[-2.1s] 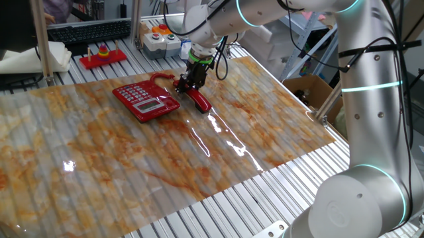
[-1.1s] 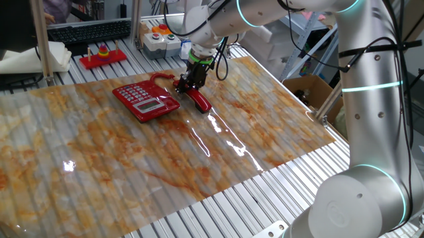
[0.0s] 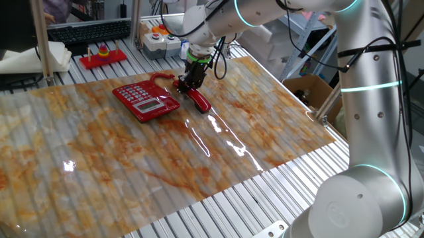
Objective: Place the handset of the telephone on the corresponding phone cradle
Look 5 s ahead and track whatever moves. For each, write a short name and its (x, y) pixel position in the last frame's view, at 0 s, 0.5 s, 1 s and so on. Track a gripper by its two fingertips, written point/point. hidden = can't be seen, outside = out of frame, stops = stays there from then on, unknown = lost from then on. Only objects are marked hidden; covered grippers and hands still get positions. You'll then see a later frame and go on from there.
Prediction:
red telephone handset: (193, 97) (193, 95) (192, 93) (187, 90) (180, 86) (174, 85) (170, 84) (164, 84) (159, 83) stops
gripper: (183, 98)/(191, 94) (183, 96)/(190, 94) (183, 94)/(191, 92) (178, 92)/(186, 90) (171, 89)/(179, 87) (165, 88)/(174, 86) (158, 86)/(167, 84) (151, 85)/(160, 83) stops

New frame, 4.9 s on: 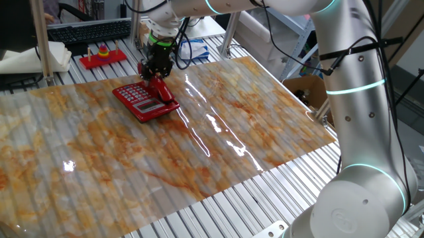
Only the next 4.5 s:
red telephone handset: (158, 84) (153, 84) (152, 84) (153, 84) (156, 87) (157, 87) (162, 90) stops
gripper: (148, 86)/(158, 84) (146, 86)/(159, 84) (146, 86)/(159, 84) (148, 86)/(159, 84) (151, 88)/(162, 86) (153, 89)/(164, 87) (156, 90)/(167, 88) (157, 94)/(168, 91) (155, 93)/(169, 90) (156, 83)/(181, 78)

